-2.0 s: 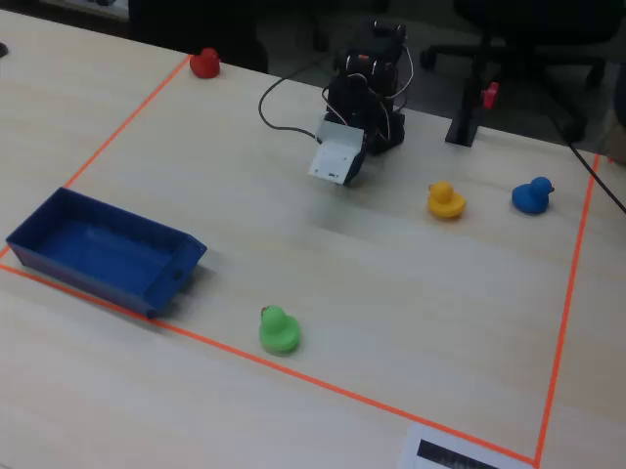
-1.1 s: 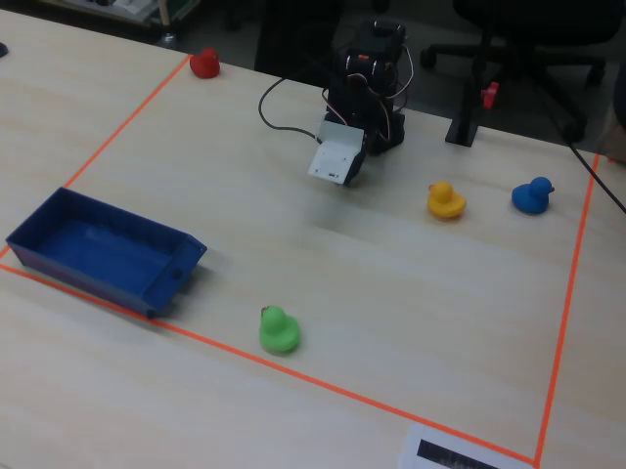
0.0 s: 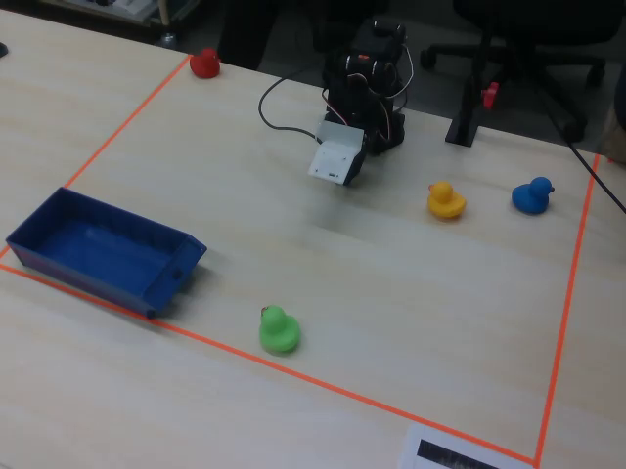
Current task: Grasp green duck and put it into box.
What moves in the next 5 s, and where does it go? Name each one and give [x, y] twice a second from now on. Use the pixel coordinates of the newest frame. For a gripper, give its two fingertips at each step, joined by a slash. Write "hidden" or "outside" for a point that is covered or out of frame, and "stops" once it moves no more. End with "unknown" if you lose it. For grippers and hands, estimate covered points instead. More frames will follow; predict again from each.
green rubber duck: [280, 330] [280, 330] [280, 330] [280, 330] [280, 330] [280, 330] [280, 330] [282, 326] [279, 316] [276, 300] [261, 277]
gripper: [339, 186]/[340, 186] [339, 186]/[340, 186] [328, 203]/[329, 203] [309, 235]/[310, 235] [279, 265]/[287, 268] [256, 291]/[296, 306] [261, 313]/[303, 327] [257, 323]/[299, 338] [253, 331]/[290, 344] [258, 331]/[262, 332] [241, 293]/[244, 294]

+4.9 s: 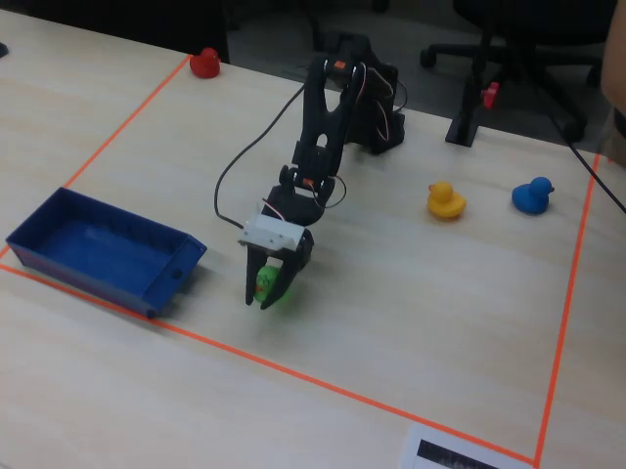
green rubber duck: [274, 285] [174, 222] [114, 226] [114, 253] [120, 264] stops
gripper: [247, 305]/[250, 307] [154, 229]/[156, 231] [77, 239]/[79, 241] [79, 256]/[86, 266] [82, 255]/[93, 271] [143, 189]/[143, 189] [300, 171]/[300, 171] [337, 161]/[337, 161] [335, 178]/[335, 178] [337, 182]/[337, 182] [339, 185]/[339, 185]

